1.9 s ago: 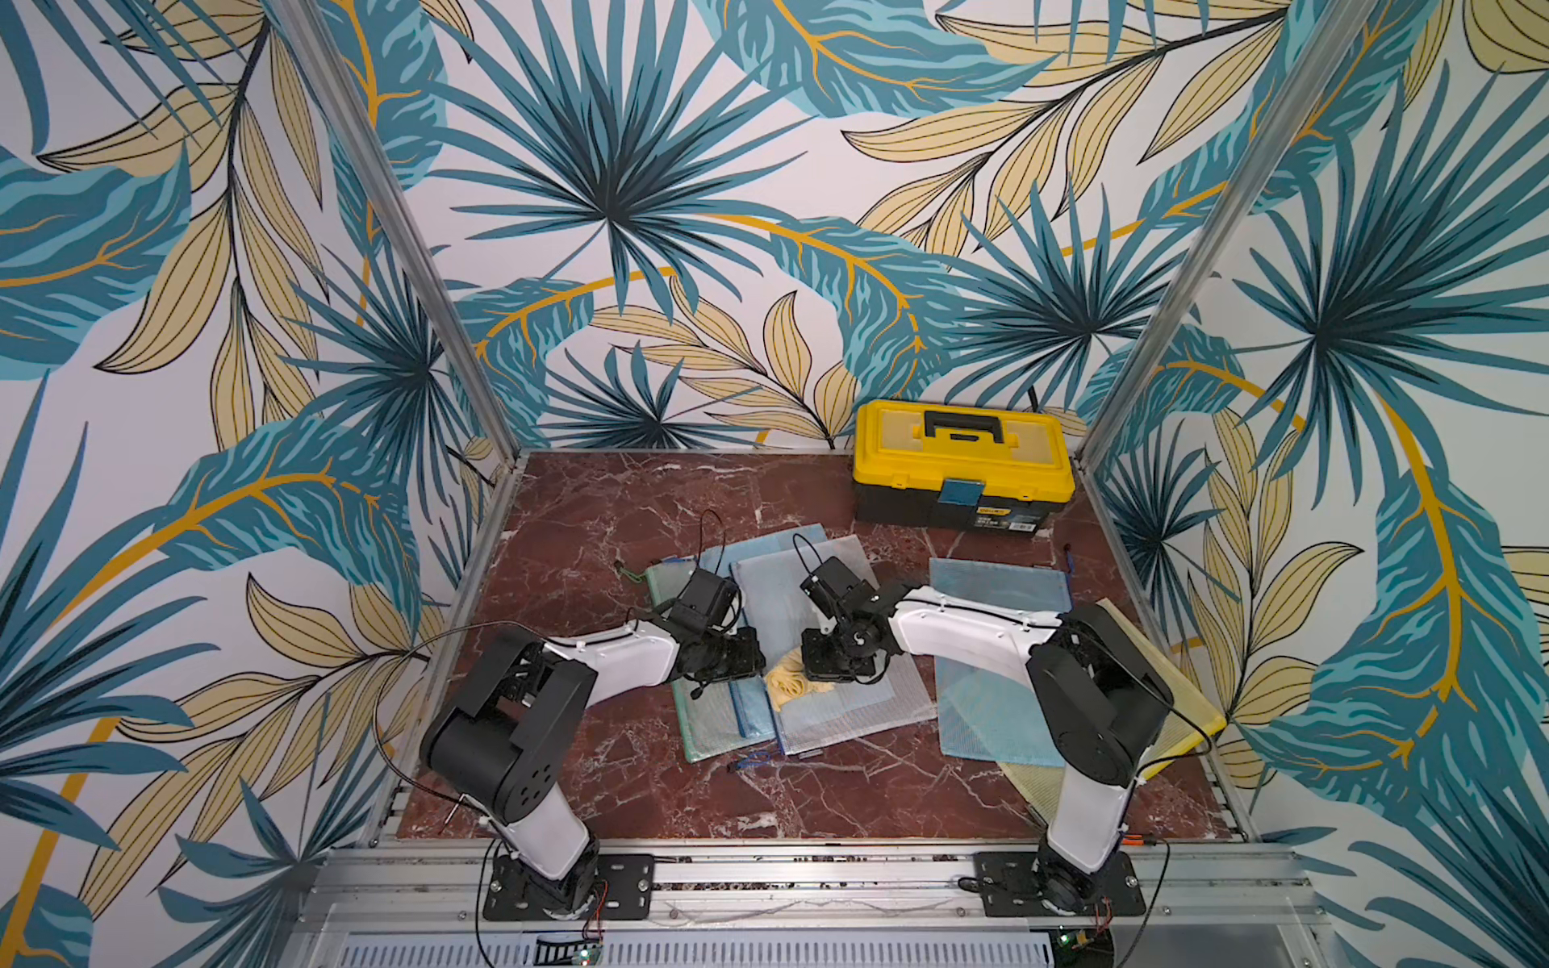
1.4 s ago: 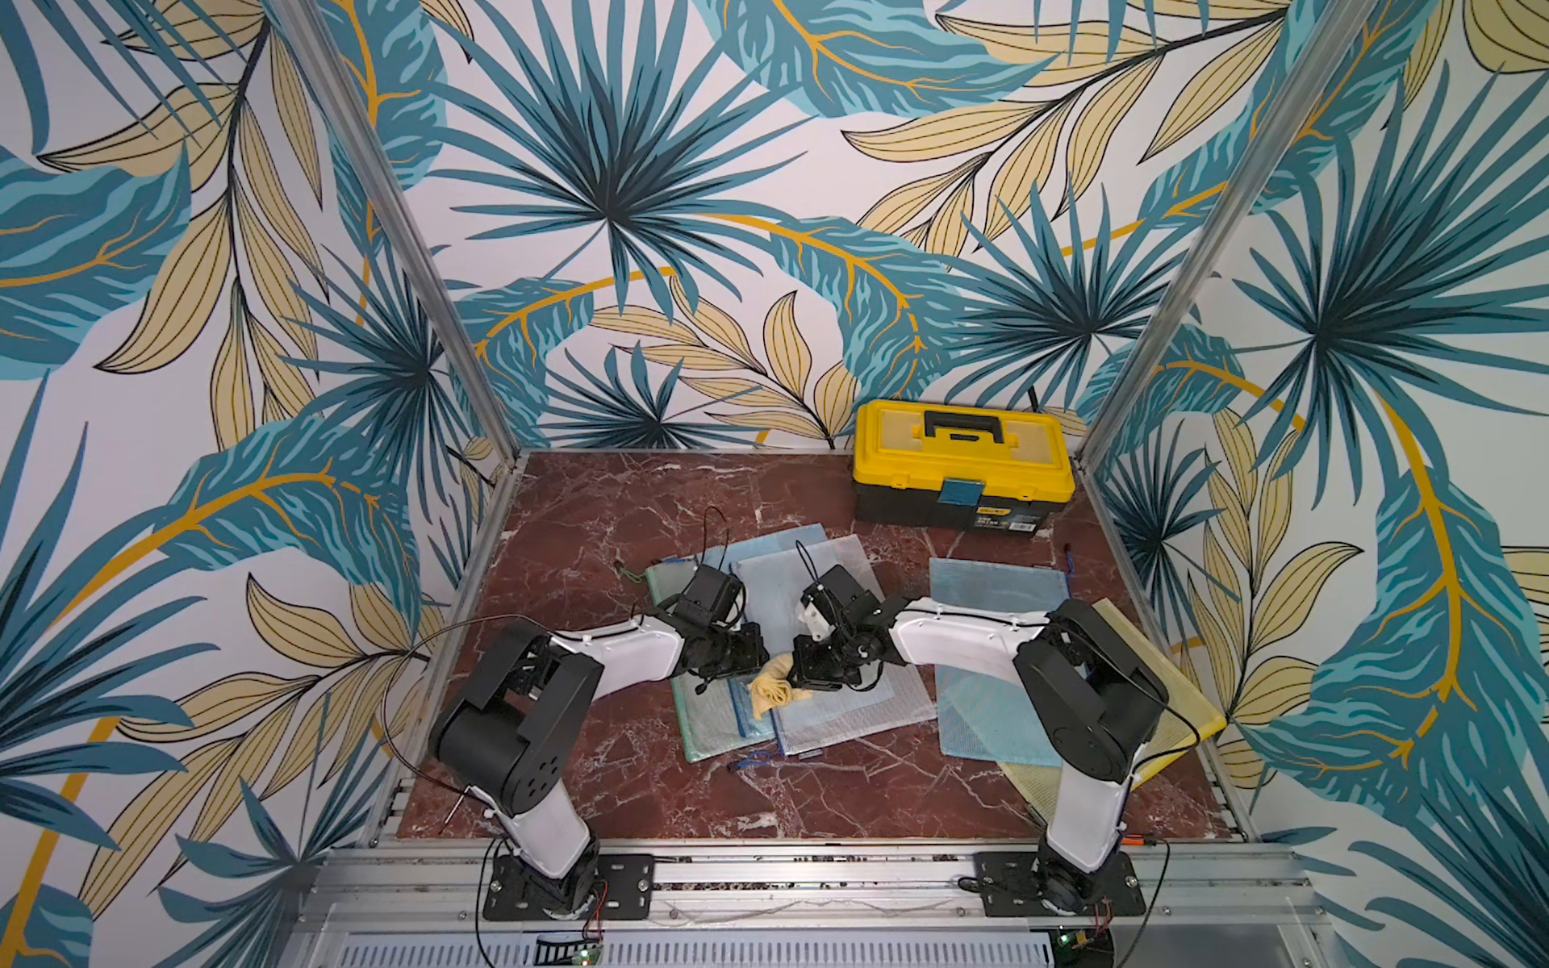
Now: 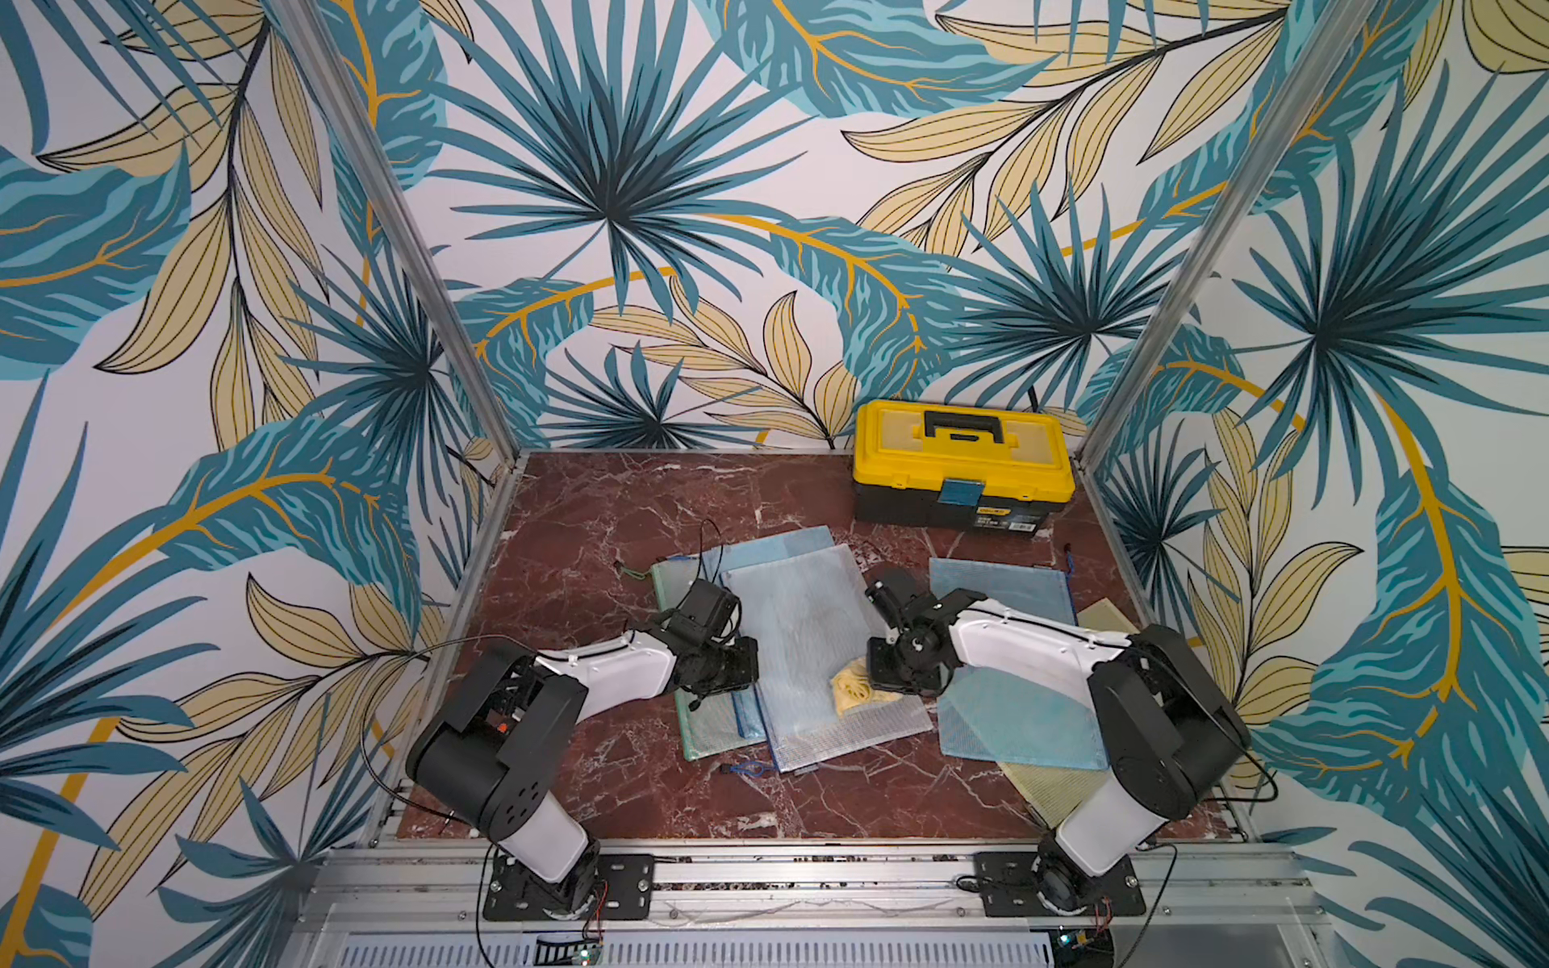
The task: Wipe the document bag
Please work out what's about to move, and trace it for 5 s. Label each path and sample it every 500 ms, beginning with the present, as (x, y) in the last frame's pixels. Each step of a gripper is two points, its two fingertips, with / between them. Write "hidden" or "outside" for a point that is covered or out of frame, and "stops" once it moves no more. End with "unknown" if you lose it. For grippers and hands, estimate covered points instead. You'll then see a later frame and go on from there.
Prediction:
yellow cloth: (859, 687) (847, 696) (835, 705) (784, 707) (840, 695) (796, 673) (779, 651) (864, 607) (765, 600) (828, 578) (786, 595)
robot's right gripper: (878, 686)/(885, 687) (829, 733)/(836, 733) (913, 729)/(920, 731) (802, 702)/(808, 702) (853, 690)/(859, 691) (811, 673)/(816, 674) (788, 647)/(794, 648) (876, 607)/(882, 609) (781, 599)/(787, 600) (839, 577)/(844, 579) (808, 581)/(814, 582)

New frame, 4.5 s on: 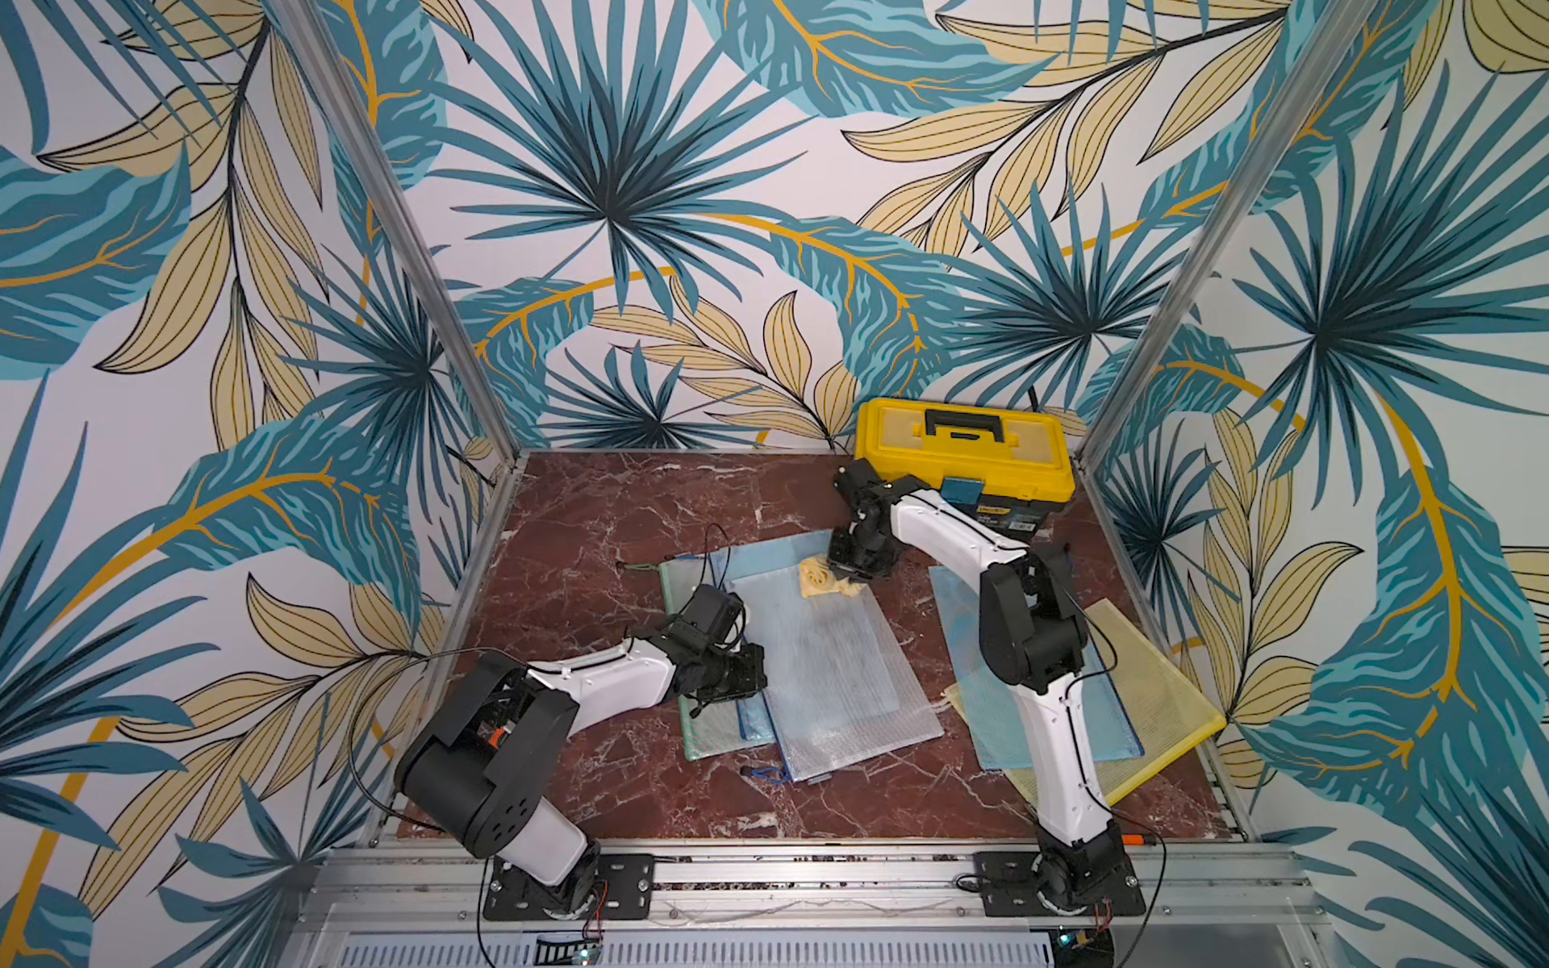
yellow cloth: (828, 578) (786, 595) (843, 613) (851, 633) (854, 668) (828, 698) (877, 718) (909, 692) (821, 627) hidden (925, 629)
translucent white document bag: (835, 665) (835, 680) (835, 689) (835, 688) (838, 682) (842, 678) (827, 667) (742, 622) (669, 625) (673, 629) (765, 627)
robot's left gripper: (765, 683)/(766, 683) (762, 690)/(763, 690) (760, 695)/(761, 695) (760, 695)/(761, 695) (763, 687)/(764, 687) (767, 682)/(768, 682) (765, 680)/(766, 680) (697, 627)/(698, 627) (644, 629)/(646, 629) (685, 613)/(686, 613) (798, 609)/(799, 609)
robot's right gripper: (839, 577)/(845, 578) (808, 581)/(813, 582) (835, 617)/(841, 618) (899, 639)/(905, 641) (831, 684)/(837, 685) (870, 681)/(876, 683) (919, 721)/(925, 723) (935, 702)/(942, 704) (807, 619)/(813, 620) (692, 657)/(698, 657) (913, 627)/(919, 629)

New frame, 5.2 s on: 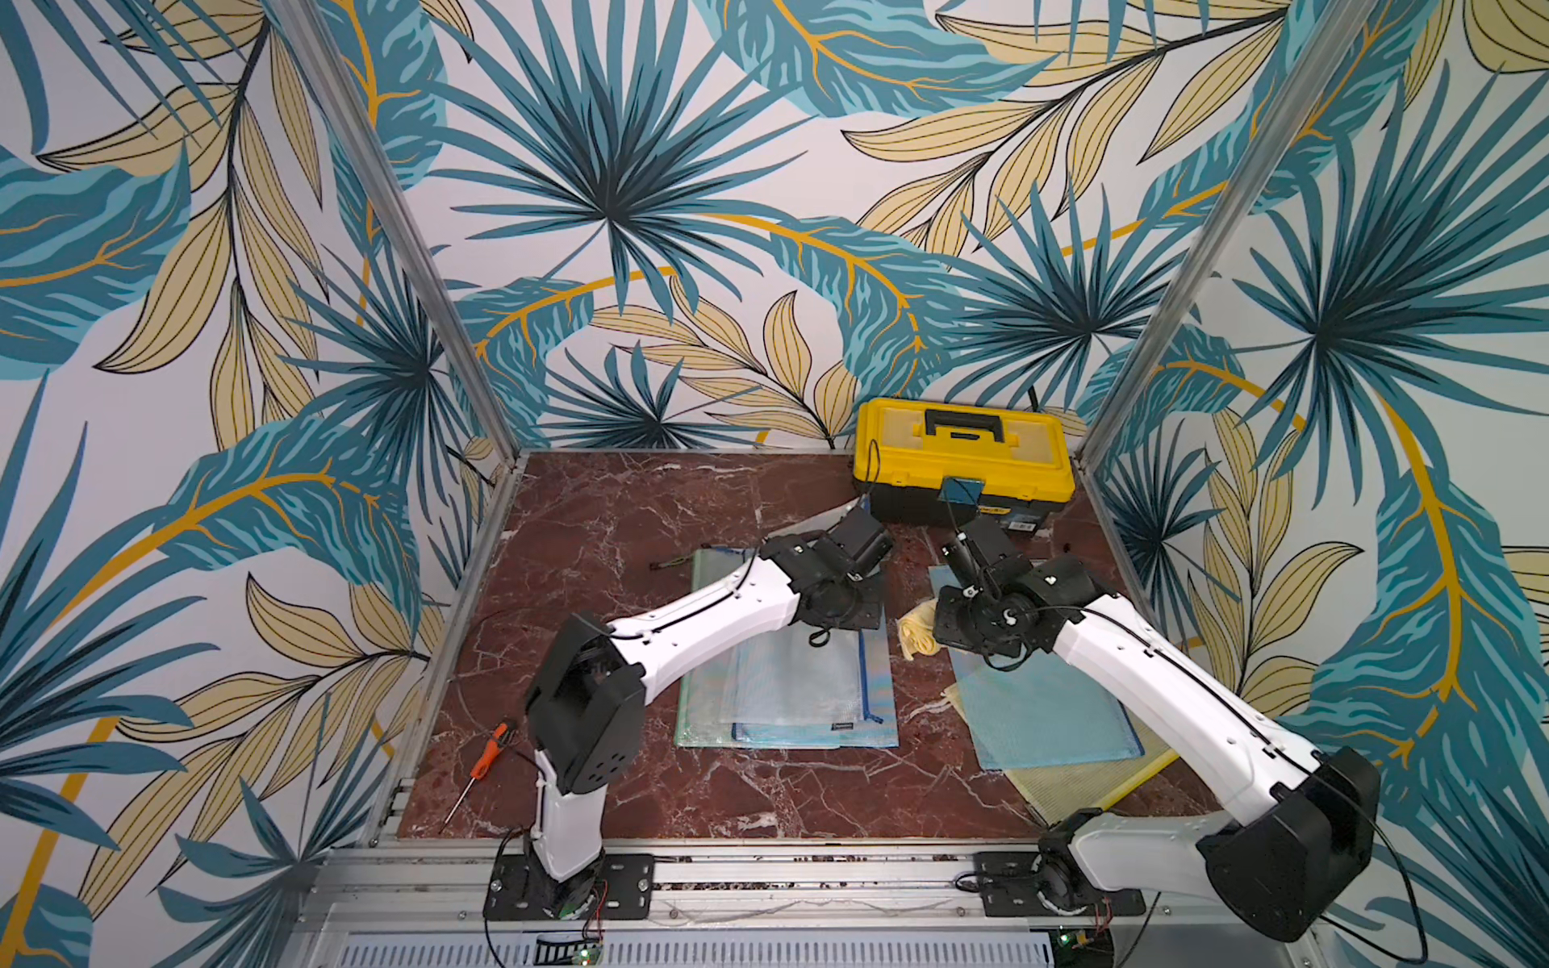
yellow cloth: (925, 629) (899, 649) (874, 668) (872, 674) (869, 679) (865, 685) (862, 690) (856, 683) (822, 666) (795, 618) (790, 608)
translucent white document bag: (801, 627) (805, 635) (808, 644) (808, 644) (810, 644) (811, 644) (813, 646) (818, 648) (832, 656) (840, 667) (837, 672)
robot's left gripper: (860, 613)/(861, 614) (831, 604)/(888, 608) (718, 653)/(763, 646) (730, 659)/(761, 655) (732, 664)/(752, 661) (740, 668)/(743, 668) (742, 664)/(745, 663) (747, 671)/(748, 671) (772, 698)/(772, 698) (772, 718)/(773, 718) (769, 720)/(770, 720)
robot's right gripper: (950, 629)/(957, 631) (950, 650)/(957, 652) (891, 661)/(898, 662) (887, 667)/(893, 669) (884, 674)/(891, 675) (880, 676)/(887, 677) (877, 683)/(883, 684) (876, 683)/(883, 684) (816, 653)/(822, 654) (804, 609)/(810, 610) (798, 623)/(804, 622)

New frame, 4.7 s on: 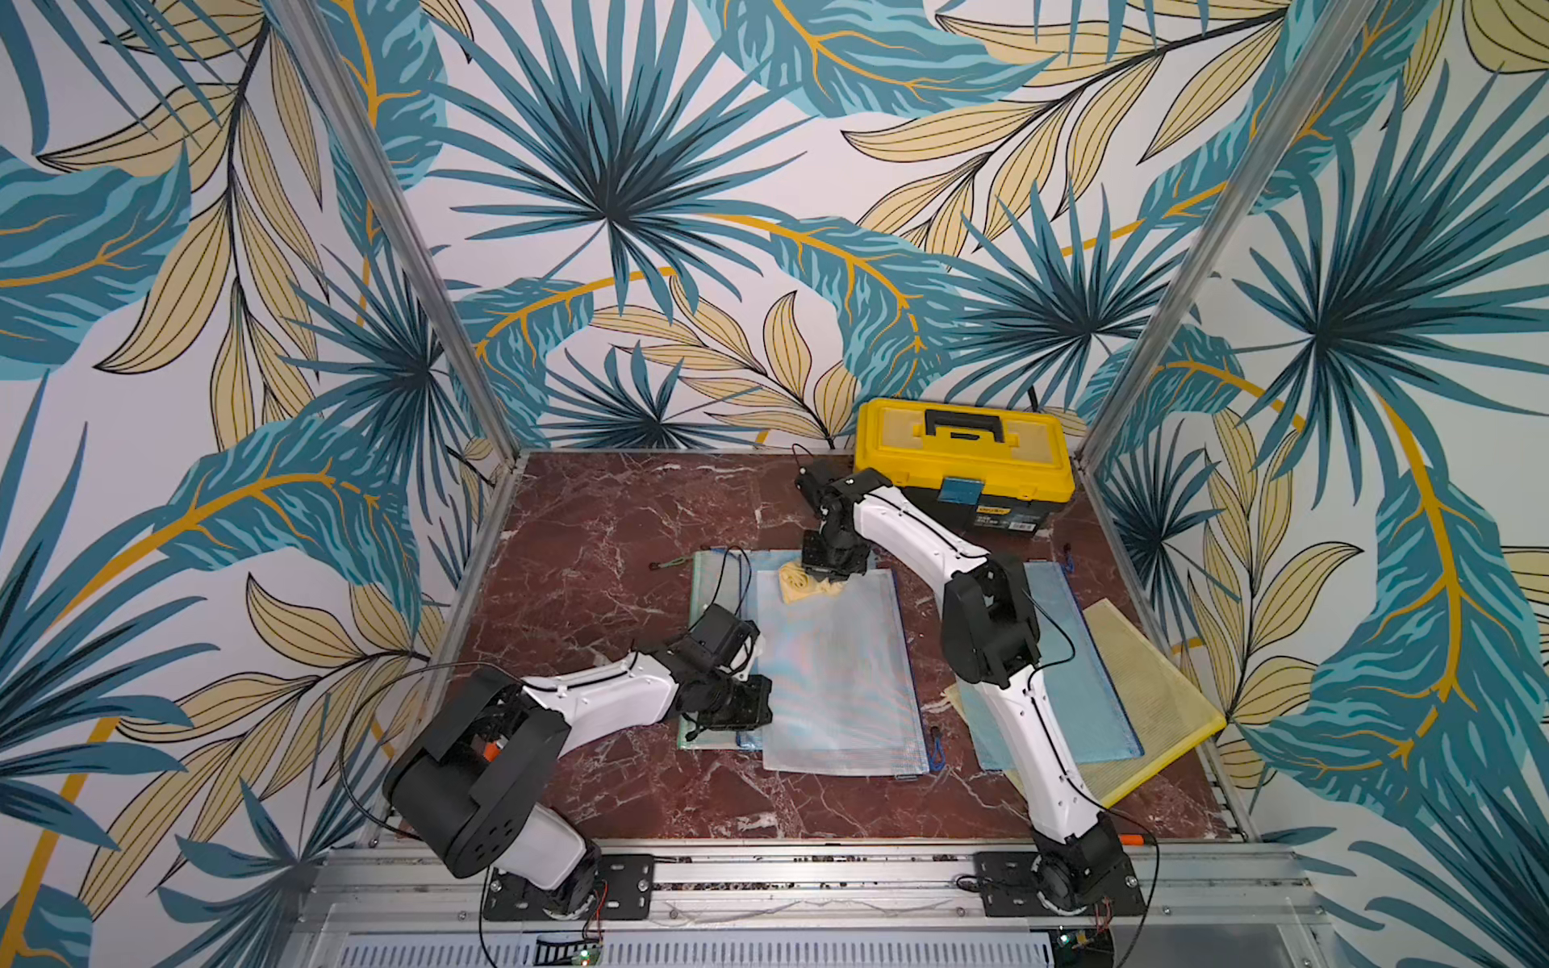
yellow cloth: (806, 581) (779, 627) (837, 638) (872, 641) (813, 617) (881, 620) (811, 665) (808, 679) (805, 693) (768, 710) (757, 719)
robot's left gripper: (770, 719)/(771, 719) (769, 720)/(770, 720) (772, 713)/(773, 713) (774, 703)/(775, 703) (773, 703)/(773, 703) (770, 701)/(771, 700) (774, 692)/(775, 692) (768, 680)/(769, 680) stops
robot's right gripper: (819, 579)/(825, 579) (774, 625)/(780, 625) (834, 597)/(839, 598) (918, 635)/(924, 637) (828, 611)/(834, 612) (895, 615)/(901, 617) (829, 664)/(835, 664) (832, 665)/(838, 666) (852, 693)/(858, 694) (780, 711)/(787, 711) (859, 717)/(866, 718)

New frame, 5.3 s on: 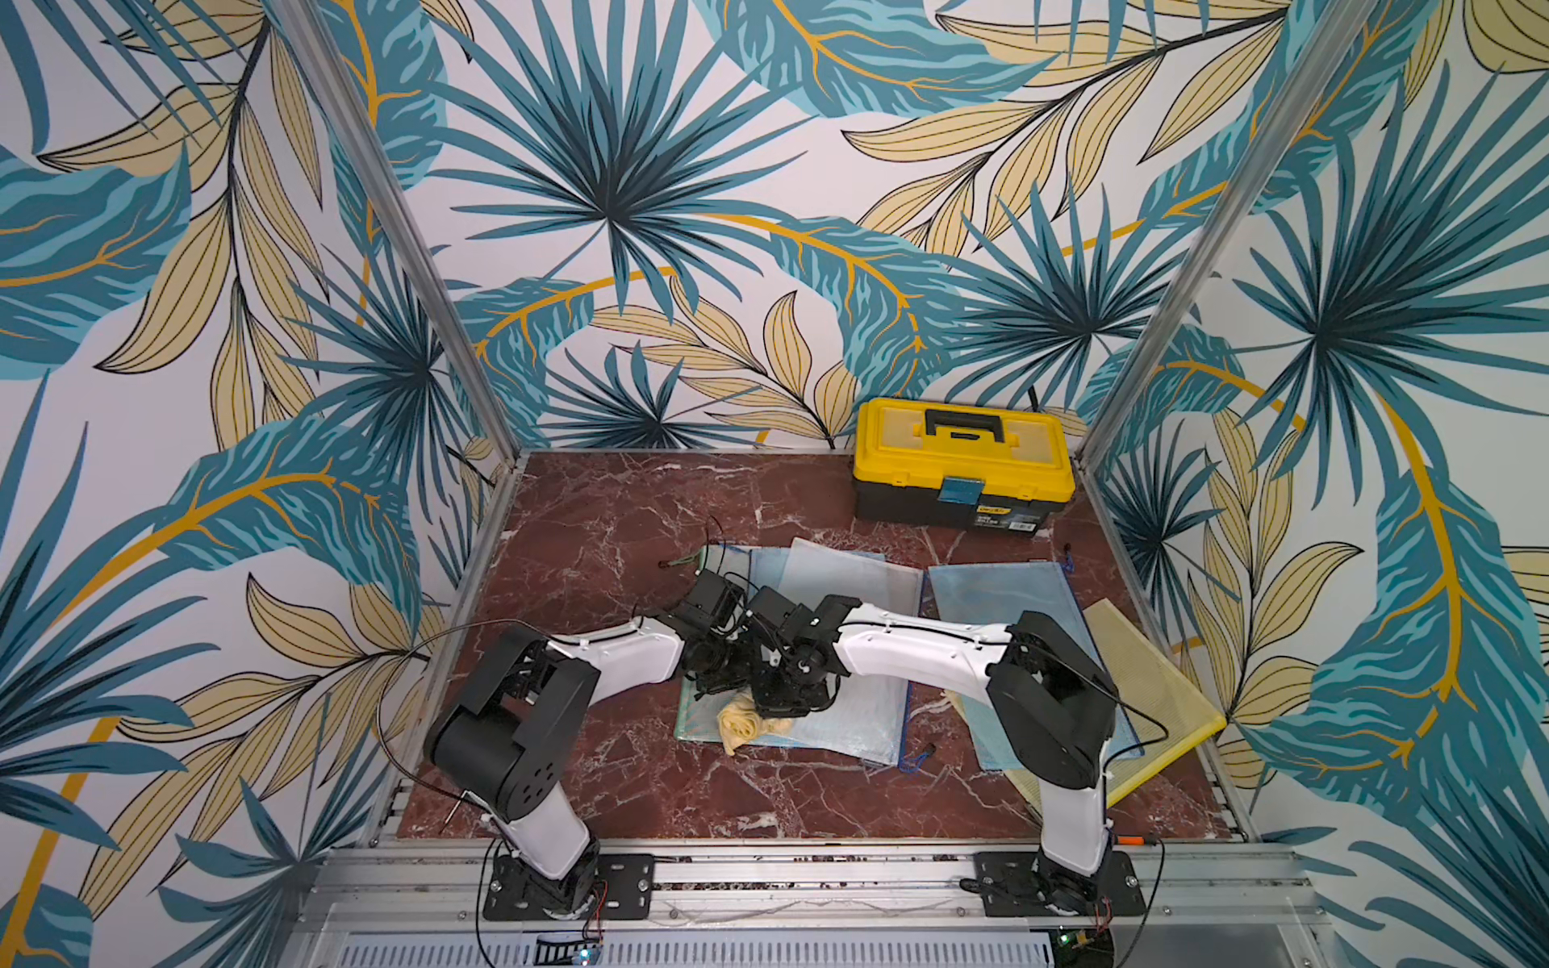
yellow cloth: (750, 724) (842, 741) (878, 706) (913, 671) (965, 643) (1071, 639) (1115, 638) (1094, 634) (995, 634) (889, 648) (858, 661)
translucent white document bag: (835, 651) (833, 651) (842, 638) (852, 625) (873, 616) (952, 620) (1038, 624) (1011, 629) (983, 653) stops
robot's left gripper: (760, 675)/(761, 675) (759, 674)/(760, 674) (757, 673)/(758, 672) (762, 670)/(762, 670) (850, 603)/(851, 603) (961, 552)/(962, 552) (1040, 543)/(1041, 544) (956, 623)/(956, 624) (840, 567)/(891, 580) (716, 660)/(753, 654) (741, 652)/(762, 648)
robot's right gripper: (765, 713)/(771, 712) (854, 737)/(861, 738) (835, 728)/(842, 728) (898, 740)/(905, 740) (984, 644)/(991, 646) (1083, 644)/(1090, 648) (1117, 640)/(1124, 644) (1112, 633)/(1121, 637) (1009, 634)/(1017, 636) (889, 646)/(896, 646) (878, 662)/(884, 663)

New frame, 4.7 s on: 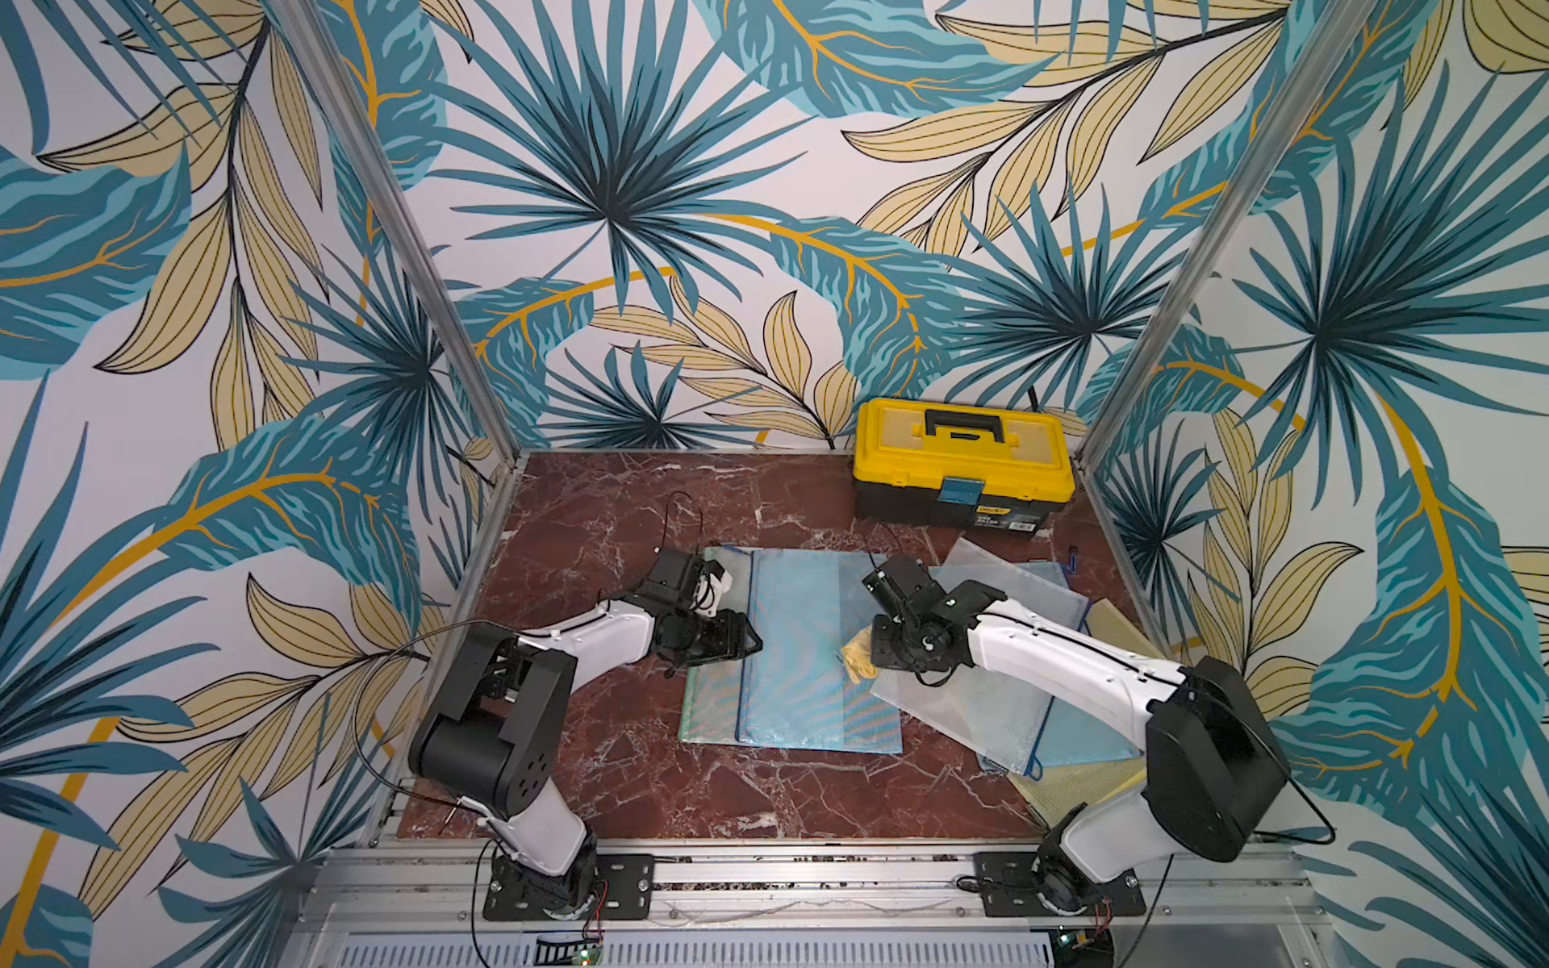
yellow cloth: (867, 653) (852, 665) (848, 665) (844, 664) (840, 663) (812, 661) (802, 634) (804, 590) (802, 616) (829, 636) (777, 665)
blue mesh document bag: (818, 649) (818, 649) (818, 649) (818, 649) (818, 649) (816, 654) (812, 665) (806, 680) (809, 680) (807, 676) (791, 658)
green-edged document bag: (762, 646) (765, 646) (767, 645) (770, 645) (772, 644) (769, 652) (762, 664) stops
robot's left gripper: (730, 651)/(760, 645) (750, 655)/(768, 651) (749, 651)/(781, 646) (737, 648)/(769, 644) (748, 655)/(767, 652) (759, 662)/(761, 662) (754, 680)/(756, 680) (746, 692)/(748, 692) (749, 691)/(751, 690) (749, 689)/(750, 688) (730, 662)/(732, 661)
robot's right gripper: (888, 651)/(895, 652) (872, 663)/(878, 664) (862, 663)/(868, 664) (859, 663)/(865, 664) (859, 663)/(865, 664) (855, 663)/(861, 664) (774, 628)/(779, 628) (819, 589)/(825, 589) (822, 618)/(828, 619) (886, 626)/(893, 628) (791, 662)/(797, 663)

